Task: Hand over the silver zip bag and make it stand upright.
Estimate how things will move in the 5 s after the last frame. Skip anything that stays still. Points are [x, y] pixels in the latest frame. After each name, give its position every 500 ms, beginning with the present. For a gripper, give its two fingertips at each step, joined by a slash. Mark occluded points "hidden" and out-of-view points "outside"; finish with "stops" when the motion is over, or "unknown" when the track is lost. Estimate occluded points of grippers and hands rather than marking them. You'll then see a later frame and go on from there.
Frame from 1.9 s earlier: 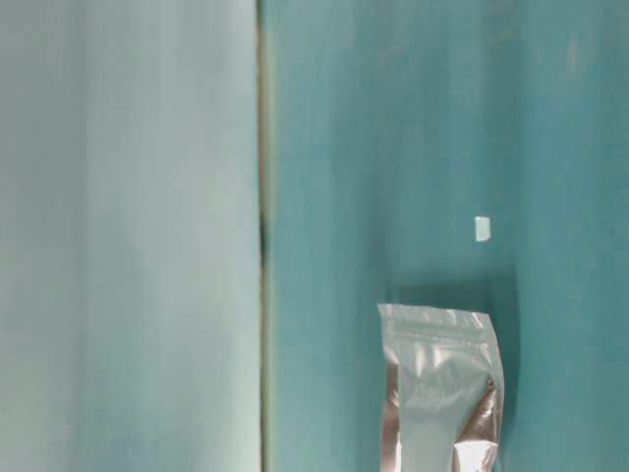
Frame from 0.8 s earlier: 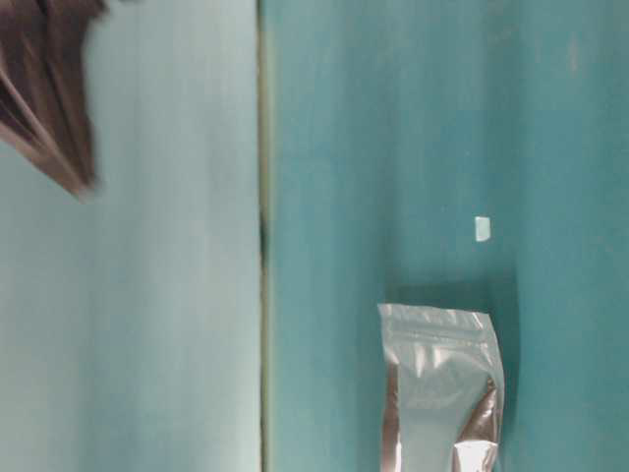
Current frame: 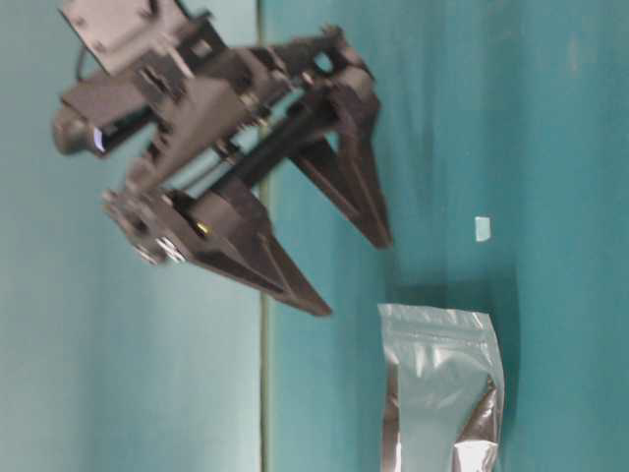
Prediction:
silver zip bag: [440, 447] [440, 447] [440, 447] [406, 433] [371, 418] [306, 230] [275, 213] [299, 218] [310, 219] [313, 217] [320, 213]
left gripper: [329, 314]/[386, 247] [394, 351]/[441, 283] [402, 404]/[454, 333] [345, 380]/[375, 340] [289, 355]/[297, 347] [202, 227]/[198, 223] [184, 216]/[181, 216] [206, 226]/[202, 226] [219, 227]/[215, 227] [225, 223]/[222, 223] [239, 215]/[235, 215]

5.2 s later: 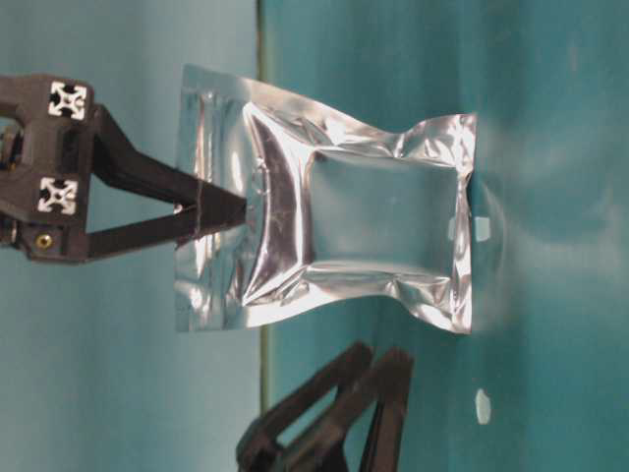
silver zip bag: [323, 210] [325, 209] [325, 209] [325, 210] [326, 210] [326, 211] [322, 213] [321, 224] stops
left gripper: [247, 210]/[243, 210] [252, 208]/[247, 208] [252, 208]/[247, 208] [251, 209]/[246, 209] [252, 210]/[245, 210] [211, 167]/[205, 162] [101, 62]/[104, 45] outside outside outside outside
right gripper: [404, 351]/[365, 345] [413, 254]/[374, 257] [441, 208]/[401, 212] [437, 211]/[413, 215] [431, 212]/[420, 215] [431, 213]/[419, 216] [431, 215]/[419, 218] [432, 225]/[420, 227] stops

